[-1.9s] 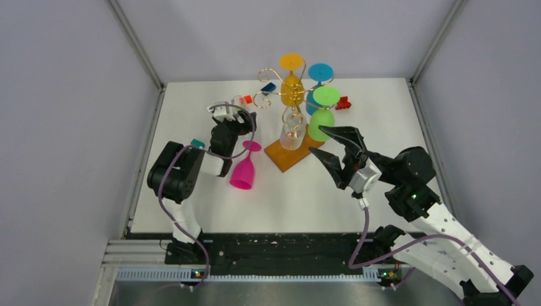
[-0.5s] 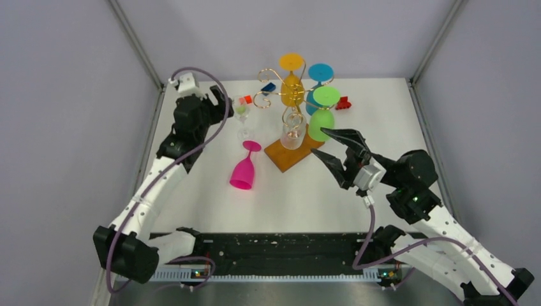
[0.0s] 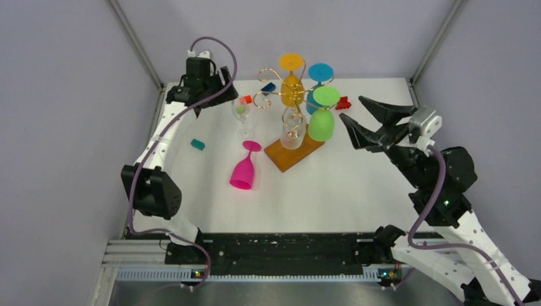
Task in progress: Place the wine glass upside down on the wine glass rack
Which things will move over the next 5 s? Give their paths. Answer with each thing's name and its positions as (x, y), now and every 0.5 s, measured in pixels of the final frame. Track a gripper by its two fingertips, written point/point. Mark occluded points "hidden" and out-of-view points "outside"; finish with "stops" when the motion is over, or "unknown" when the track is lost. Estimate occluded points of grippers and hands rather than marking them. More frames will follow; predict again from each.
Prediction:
clear wine glass: (242, 116) (242, 116) (242, 116) (242, 116) (242, 117) (234, 113) (211, 103) (188, 93) (222, 80) (240, 80) (239, 80)
robot's left gripper: (218, 100)/(236, 94) (220, 99)/(236, 95) (221, 102)/(234, 99) (228, 101)/(236, 101) (226, 103)/(227, 103) (219, 108)/(221, 108) (198, 98)/(199, 98) (163, 101)/(165, 101) (189, 82)/(190, 82) (206, 80)/(208, 80) (205, 80)/(206, 80)
robot's right gripper: (340, 112)/(357, 97) (340, 111)/(357, 101) (341, 113)/(358, 103) (339, 118)/(357, 107) (337, 120)/(355, 109) (335, 119)/(353, 107) (331, 108)/(350, 99) (312, 80)/(329, 72) (288, 76)/(302, 68) (287, 69)/(300, 61) (284, 69)/(290, 66)

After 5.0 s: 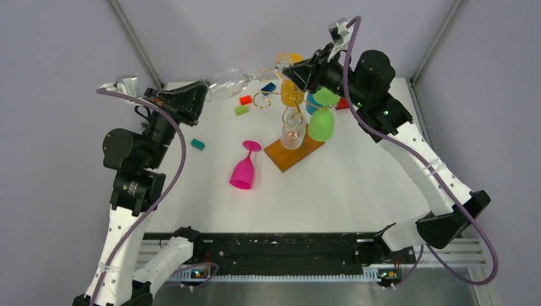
clear wine glass: (239, 80) (239, 83) (253, 105) (266, 128) (255, 150) (249, 151) (249, 149) (249, 148) (242, 136) (229, 117) (220, 102)
robot's left gripper: (205, 80)/(206, 81) (203, 82)/(207, 83) (194, 87)/(204, 91) (211, 98)/(221, 106) (243, 112)/(251, 125) (256, 124)/(260, 138) (263, 138)/(265, 145) (262, 137)/(263, 139) (255, 130)/(256, 132) (228, 102)/(230, 103) (220, 86)/(222, 87)
robot's right gripper: (284, 69)/(289, 66) (286, 67)/(287, 66) (320, 57)/(321, 57) (308, 91)/(309, 91) (286, 111)/(286, 110) (275, 111)/(275, 110) (272, 113)/(273, 112) (271, 114)/(271, 114) (276, 121)/(282, 100) (289, 50)/(304, 39) (287, 83)/(298, 78)

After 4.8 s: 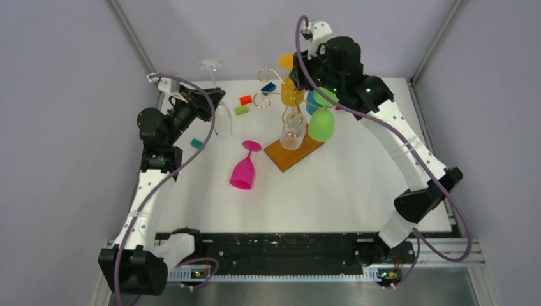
clear wine glass: (219, 103) (222, 101) (227, 99) (236, 99) (248, 102) (257, 101) (265, 98) (269, 96) (269, 94) (264, 95) (264, 96)
robot's left gripper: (221, 89)/(223, 90) (225, 88)/(227, 89) (229, 88)/(231, 89) (239, 88)/(240, 89) (254, 91)/(255, 92) (262, 92)/(263, 94) (270, 90)/(271, 92) (275, 88)/(276, 90) (273, 82)/(274, 83) (268, 86)/(269, 87) (269, 89)/(270, 90)
robot's right gripper: (290, 75)/(302, 70) (288, 83)/(296, 80) (290, 86)/(297, 83) (293, 85)/(294, 85) stops

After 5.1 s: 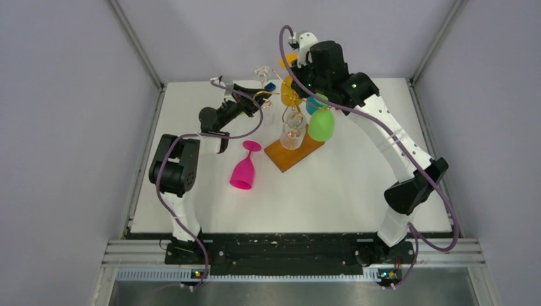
pink wine glass: (244, 168) (244, 168) (244, 168) (244, 168) (244, 168) (244, 168) (244, 168) (244, 168) (242, 172) (237, 175) (230, 171)
robot's left gripper: (269, 90)/(270, 91) (271, 93)/(272, 94) (267, 87)/(274, 100) (257, 97)/(268, 112) (240, 107)/(256, 118) (231, 126)/(251, 128) (238, 139)/(257, 141) (243, 156)/(258, 157) (247, 159)/(252, 159) (242, 159)/(243, 159) (238, 148)/(240, 149)
robot's right gripper: (292, 86)/(293, 86) (292, 86)/(293, 86) (292, 86)/(293, 86) (292, 86)/(293, 85) (288, 90)/(296, 85) (287, 85)/(299, 78) (303, 66)/(318, 58) (306, 70)/(322, 62) (307, 71)/(322, 64) (306, 74)/(322, 65) (292, 115)/(301, 93)

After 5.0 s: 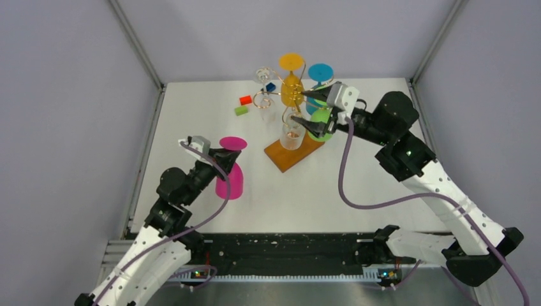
pink wine glass: (230, 171) (242, 170) (246, 171) (247, 172) (247, 171) (251, 165) (253, 165) (255, 166) (255, 165) (251, 161) (249, 162)
robot's left gripper: (239, 148)/(240, 149) (253, 147)/(254, 148) (258, 149)/(259, 150) (260, 150)/(261, 152) (261, 149)/(264, 153) (260, 146)/(264, 154) (260, 148)/(263, 152) (262, 148)/(263, 151) (260, 150)/(262, 152) (251, 143)/(253, 145) (250, 144)/(252, 146)
robot's right gripper: (291, 116)/(300, 94) (267, 156)/(267, 140) (256, 154)/(256, 143) (253, 146)/(253, 145) (255, 143)/(255, 142) (261, 139)/(261, 138) (261, 139)/(261, 139) (261, 140)/(261, 139) (263, 147)/(264, 133) (271, 146)/(275, 128) (302, 61)/(315, 52)

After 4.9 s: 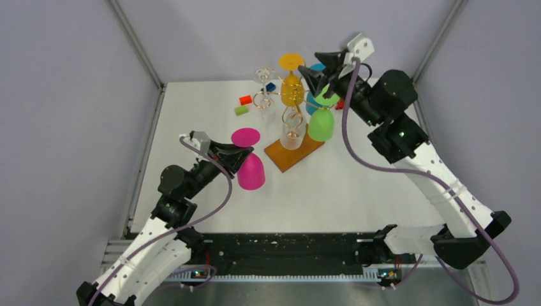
pink wine glass: (249, 161) (249, 163) (250, 163) (251, 161) (257, 151) (265, 137) (271, 127) (271, 120) (267, 115) (261, 112) (263, 121)
robot's left gripper: (250, 144)/(252, 146) (251, 146)/(253, 148) (251, 146)/(253, 148) (253, 144)/(255, 146) (260, 137)/(262, 139) (268, 124)/(270, 127) (274, 114)/(276, 116) (275, 107)/(277, 109) (270, 100)/(272, 102) (261, 98)/(264, 99) (265, 108)/(267, 109)
robot's right gripper: (299, 66)/(313, 55) (292, 83)/(302, 77) (289, 87)/(297, 83) (293, 87)/(295, 87) stops

